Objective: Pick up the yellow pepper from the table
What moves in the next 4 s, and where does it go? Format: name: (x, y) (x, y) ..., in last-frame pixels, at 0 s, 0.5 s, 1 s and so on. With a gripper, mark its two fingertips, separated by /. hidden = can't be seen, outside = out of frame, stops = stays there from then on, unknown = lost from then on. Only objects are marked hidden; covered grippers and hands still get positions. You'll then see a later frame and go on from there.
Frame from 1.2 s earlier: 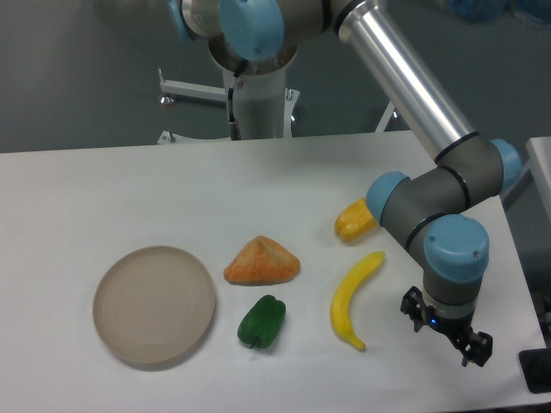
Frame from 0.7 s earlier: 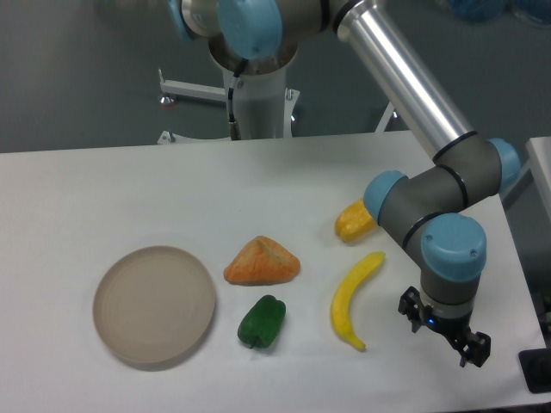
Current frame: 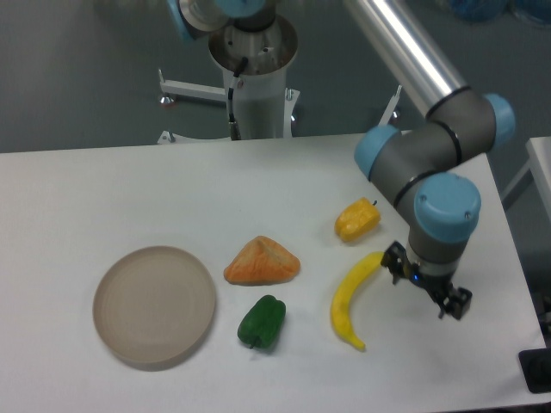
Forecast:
yellow pepper: (357, 220) (357, 220) (357, 220) (357, 220) (356, 220) (353, 220) (358, 227) (362, 247) (361, 260)
gripper: (442, 312)/(399, 281) (418, 261)/(378, 232) (383, 226)/(349, 196) (375, 219)/(346, 188) (373, 222)/(344, 191) (365, 216)/(353, 202) (372, 219)/(361, 206) (381, 246)/(368, 234) (377, 259)/(364, 246)

